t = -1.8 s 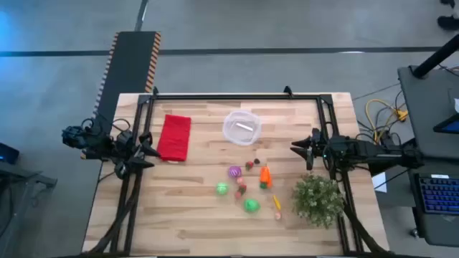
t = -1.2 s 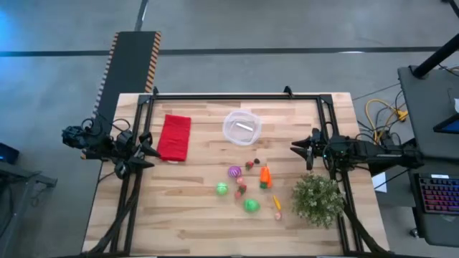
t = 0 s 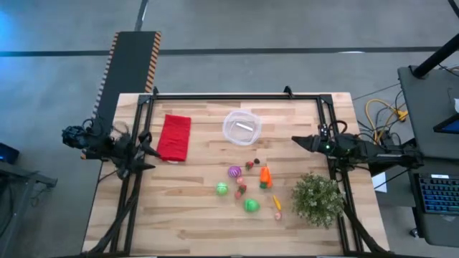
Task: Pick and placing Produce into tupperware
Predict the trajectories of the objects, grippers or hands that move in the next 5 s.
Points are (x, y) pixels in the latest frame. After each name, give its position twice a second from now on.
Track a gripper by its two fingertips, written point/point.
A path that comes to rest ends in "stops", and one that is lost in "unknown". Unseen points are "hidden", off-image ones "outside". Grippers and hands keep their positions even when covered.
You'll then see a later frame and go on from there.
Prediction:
left gripper: (160, 156)/(156, 167) (158, 154)/(157, 166) (154, 151)/(151, 165) (146, 148)/(141, 164) (143, 148)/(139, 164) (144, 148)/(140, 163) (145, 147)/(140, 161) (145, 146)/(141, 160) (145, 143)/(140, 157) (146, 136)/(139, 149) (146, 135)/(139, 145)
right gripper: (292, 137)/(291, 139) (296, 114)/(296, 117) (301, 100)/(303, 109) (300, 96)/(303, 116) (292, 96)/(292, 119) (283, 121)/(282, 141) (269, 148)/(275, 163) (261, 163)/(274, 174) (260, 171)/(274, 178) (260, 173)/(274, 179) (260, 171)/(274, 175)

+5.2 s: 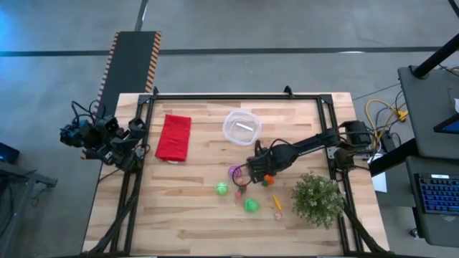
orange toy carrot: (267, 176) (269, 176) (269, 175) (268, 175) (266, 175) (263, 174) (260, 157) (255, 124) (248, 118) stops
left gripper: (146, 135)/(139, 145) (146, 135)/(139, 145) (148, 135)/(142, 145) (149, 135)/(143, 145) (149, 135)/(143, 145) (149, 135)/(143, 145) (149, 135)/(143, 145) (149, 135)/(143, 145) (150, 135)/(144, 145) (156, 138)/(149, 147) (156, 139)/(150, 147)
right gripper: (260, 171)/(273, 172) (262, 172)/(274, 169) (262, 174)/(275, 168) (263, 177)/(275, 170) (264, 179)/(271, 171) (263, 179)/(268, 171) (259, 162)/(264, 154) (255, 128)/(260, 120) (249, 126)/(256, 114) (270, 159)/(282, 151) (268, 186)/(281, 178)

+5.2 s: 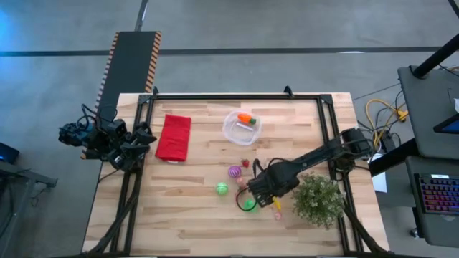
yellow toy corn: (277, 203) (277, 203) (275, 205) (275, 205) hidden hidden hidden (250, 129) stops
right gripper: (268, 197)/(281, 188) (270, 206)/(280, 199) (273, 204)/(277, 201) (267, 186)/(270, 183) (253, 144)/(257, 142) (247, 124)/(251, 121) (247, 126)/(251, 124) (245, 129)/(252, 124) (254, 127)/(264, 122) (268, 167)/(279, 165) (273, 203)/(284, 202)

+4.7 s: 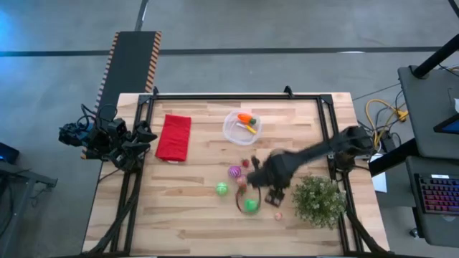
small pink toy fruit: (278, 216) hidden hidden hidden hidden hidden hidden hidden hidden hidden (245, 130)
right gripper: (273, 187)/(285, 186) (273, 214)/(284, 213) (273, 216)/(283, 216) (274, 216)/(282, 217) (274, 215)/(281, 216) (271, 198)/(277, 199) (260, 146)/(266, 144) (249, 132)/(254, 128) (245, 131)/(253, 125) (251, 152)/(260, 145) (252, 161)/(261, 155)

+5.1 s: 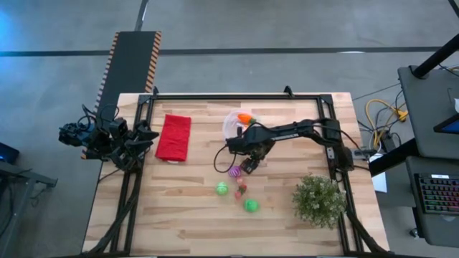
right gripper: (252, 162)/(261, 156) (250, 162)/(260, 156) (252, 163)/(260, 157) (254, 163)/(260, 158) (255, 162)/(260, 158) (249, 154)/(255, 150) (246, 130)/(251, 126) (245, 131)/(254, 125) (245, 158)/(255, 150) (243, 161)/(252, 154) (241, 165)/(250, 158)

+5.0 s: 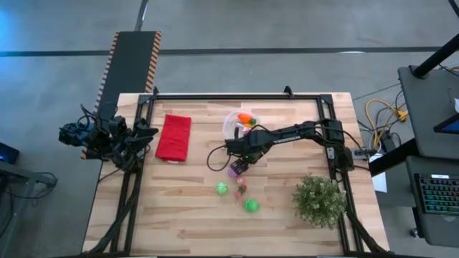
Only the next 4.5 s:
right gripper: (241, 165)/(250, 158) (242, 165)/(249, 159) (242, 163)/(248, 158) (243, 145)/(249, 140) (245, 134)/(250, 129) (244, 137)/(252, 131) (241, 133)/(251, 125) (239, 143)/(250, 136) (235, 162)/(248, 156) (230, 170)/(244, 166)

